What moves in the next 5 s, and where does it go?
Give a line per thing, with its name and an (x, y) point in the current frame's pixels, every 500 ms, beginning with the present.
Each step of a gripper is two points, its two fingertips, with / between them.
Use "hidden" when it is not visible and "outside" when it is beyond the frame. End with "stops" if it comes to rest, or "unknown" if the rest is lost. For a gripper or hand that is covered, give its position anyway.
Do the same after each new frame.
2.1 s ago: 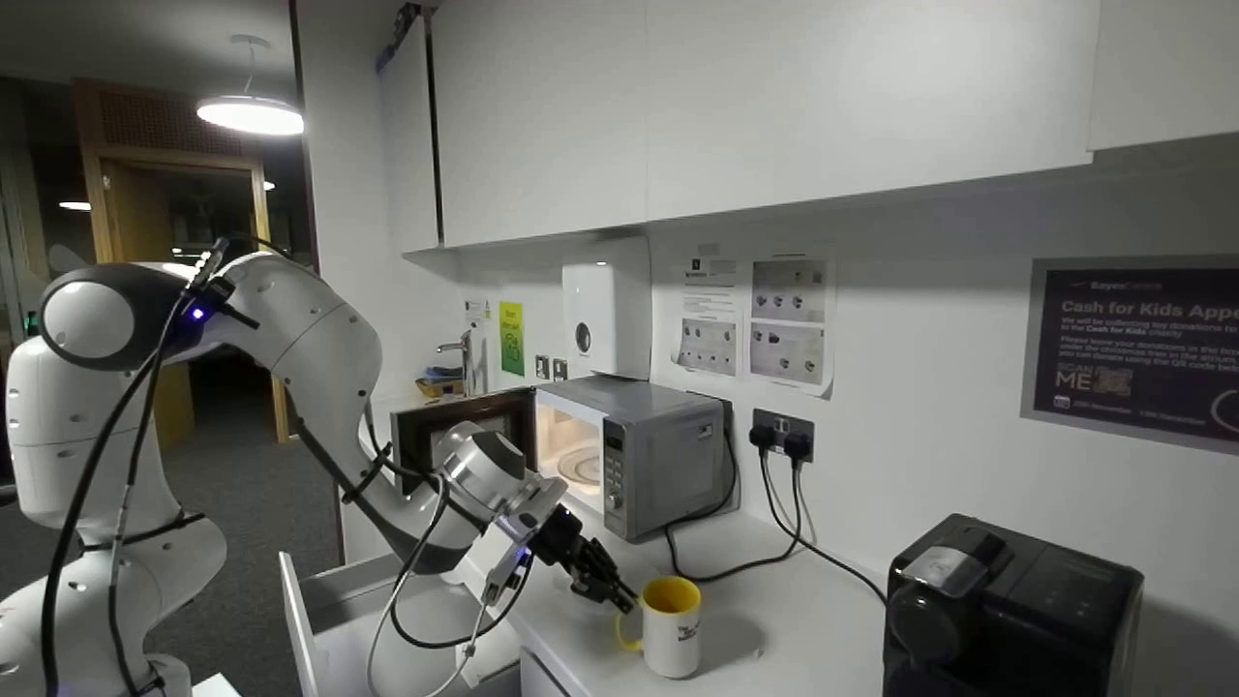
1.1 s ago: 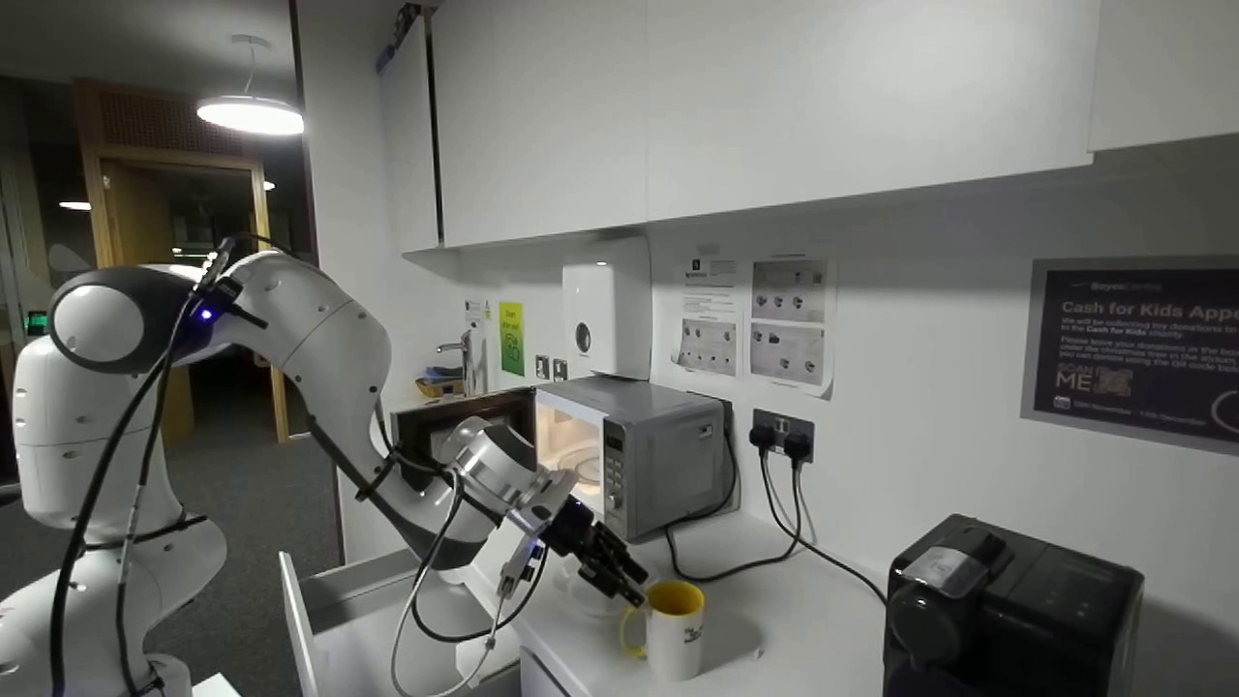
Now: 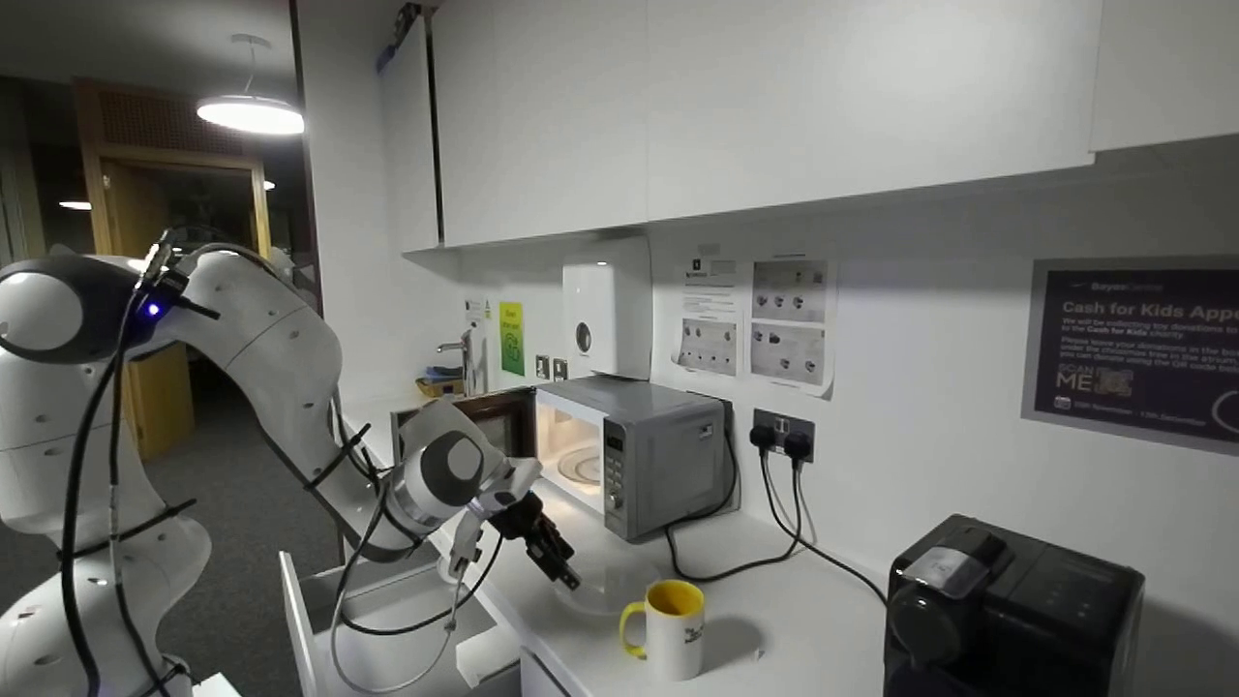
gripper: (580, 584)/(571, 556) (562, 557)/(545, 545) (548, 508)/(524, 517) (548, 499)/(521, 517) (547, 500)/(520, 519) (535, 517)/(506, 540) (541, 525)/(512, 554) (550, 538)/(522, 571) (559, 539)/(532, 573) (567, 548)/(541, 581) (575, 548)/(549, 581)

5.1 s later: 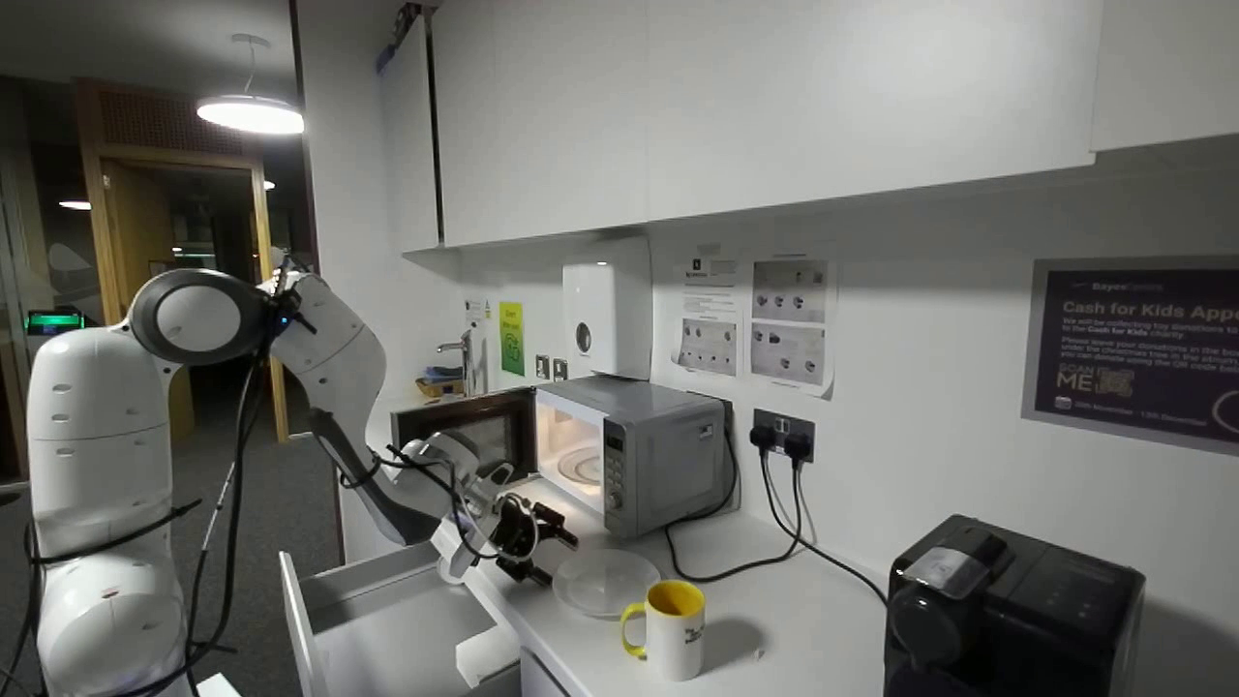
clear plastic plate: (606, 583) (606, 583) (610, 583) (618, 585) (617, 582) (600, 570) (573, 546) (556, 518) (548, 501) (544, 485) (542, 473)
gripper: (576, 547)/(551, 581) (579, 549)/(554, 583) (580, 564)/(563, 586) (574, 584)/(572, 586) (574, 583)/(573, 584) (558, 567)/(557, 568) (531, 545)/(530, 546) (516, 519)/(515, 520) (507, 501)/(506, 503) (504, 488)/(503, 490) (505, 476)/(504, 477)

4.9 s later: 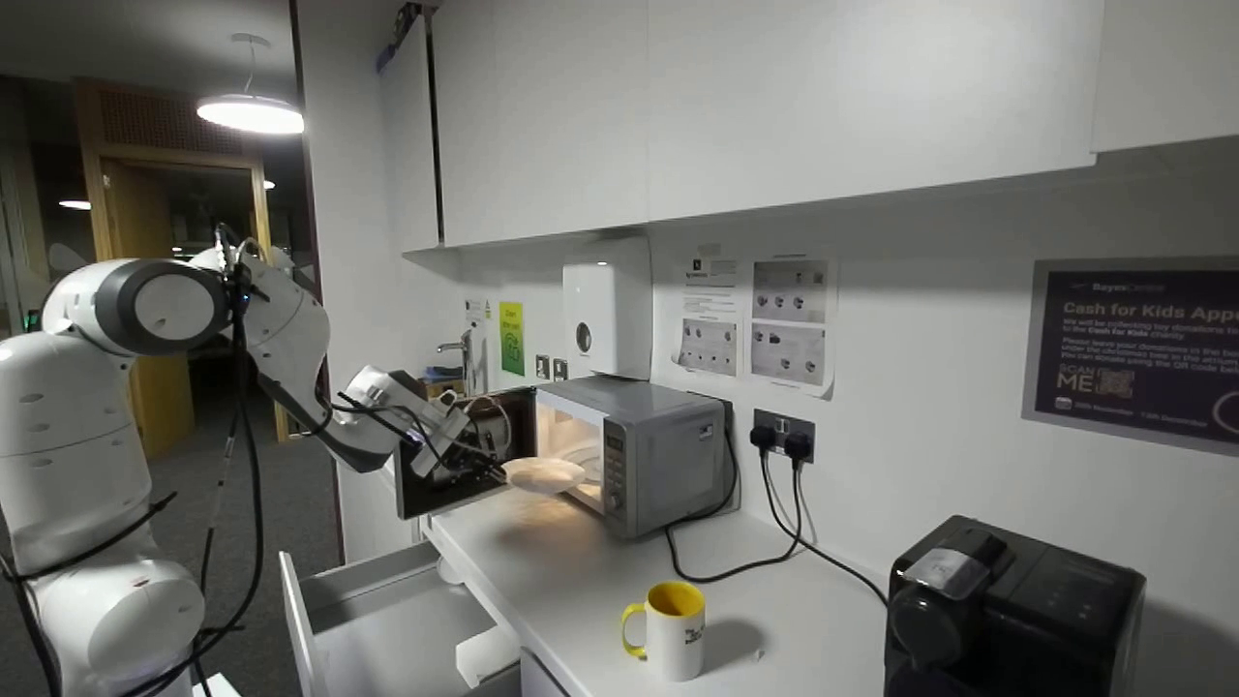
clear plastic plate: (542, 474) (538, 467) (545, 463) (553, 459) (560, 455) (560, 455) (559, 456) (558, 462) (559, 459) (563, 452) (570, 449)
gripper: (505, 477)/(504, 479) (503, 470)/(502, 472) (510, 471)/(509, 472) (523, 460)/(522, 462) (525, 461)/(524, 463) (525, 461)/(524, 463) (524, 463)/(523, 465) (523, 472)/(522, 473) (524, 467)/(523, 469) (530, 457)/(529, 458) (537, 458)/(537, 459)

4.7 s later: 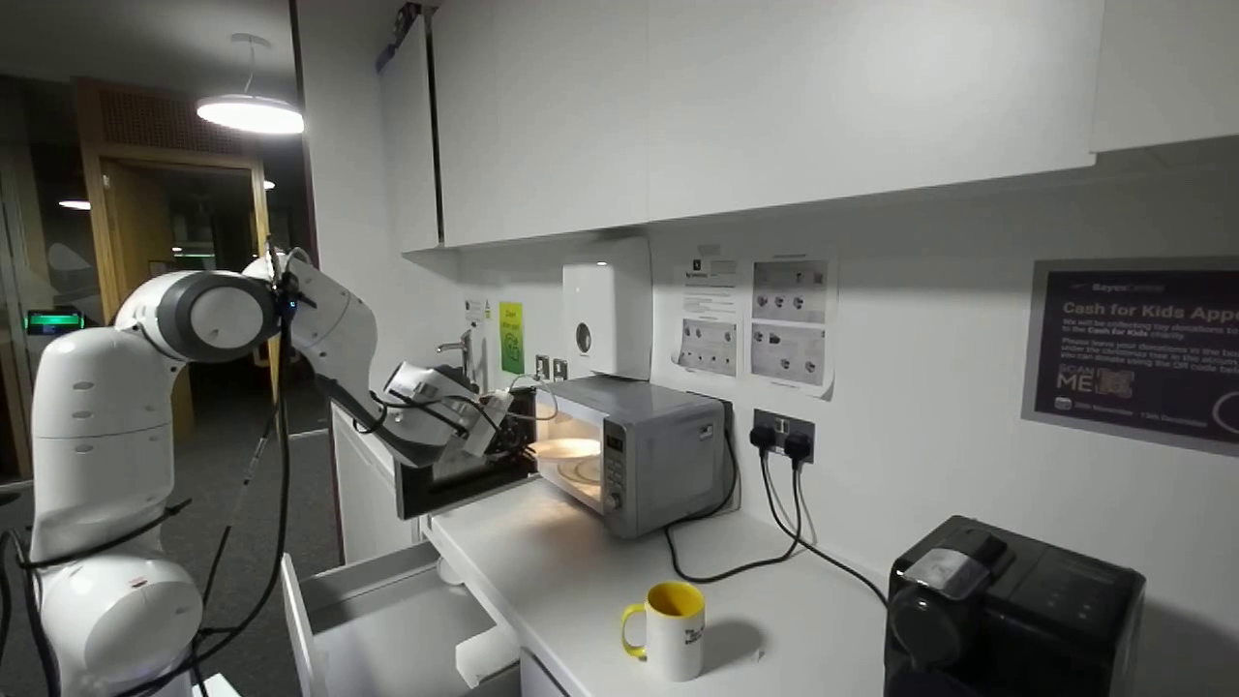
clear plastic plate: (565, 449) (573, 449) (579, 450) (584, 453) (589, 455) (593, 456) stops
gripper: (533, 457)/(533, 458) (541, 457)/(540, 459) (549, 457)/(548, 458) (557, 462)/(556, 463) (562, 465)/(562, 466) (568, 465)/(568, 467) (574, 467)/(573, 468) stops

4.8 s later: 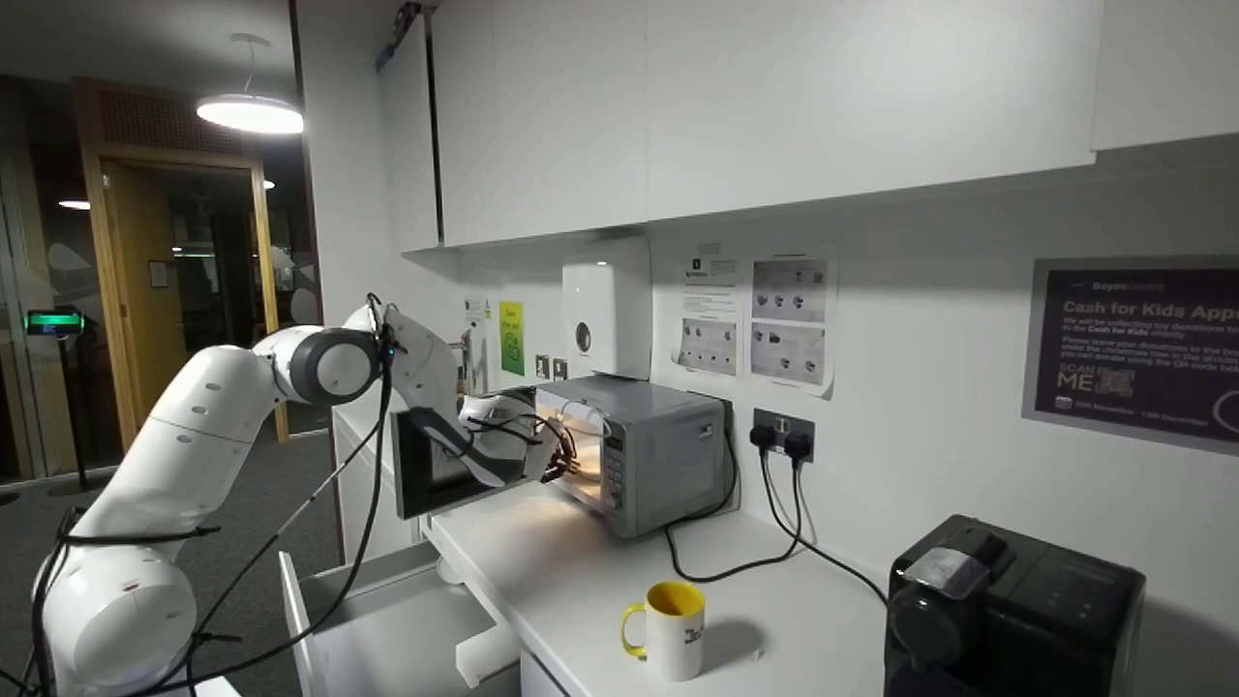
gripper: (576, 469)/(576, 471) (578, 469)/(577, 471) (578, 471)/(577, 472) (578, 472)/(578, 473) (580, 465)/(577, 473) (576, 461)/(571, 471) (564, 460)/(561, 467) (553, 455)/(549, 463) (538, 449)/(533, 460) (523, 443)/(519, 452) (512, 436)/(506, 446)

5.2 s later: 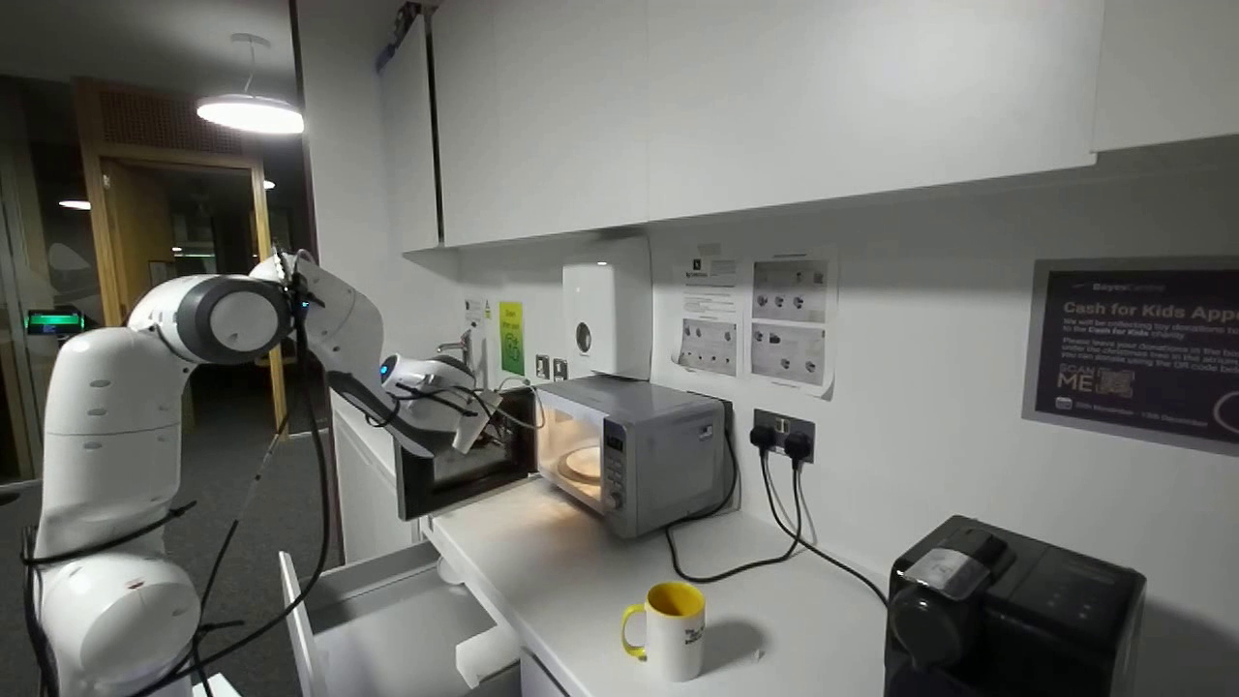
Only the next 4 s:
gripper: (507, 432)/(500, 443) (503, 422)/(486, 448) (500, 417)/(477, 449) (498, 407)/(476, 440) (494, 390)/(473, 423) (485, 374)/(464, 406) (480, 360)/(456, 387) (476, 345)/(451, 366) (482, 341)/(459, 351)

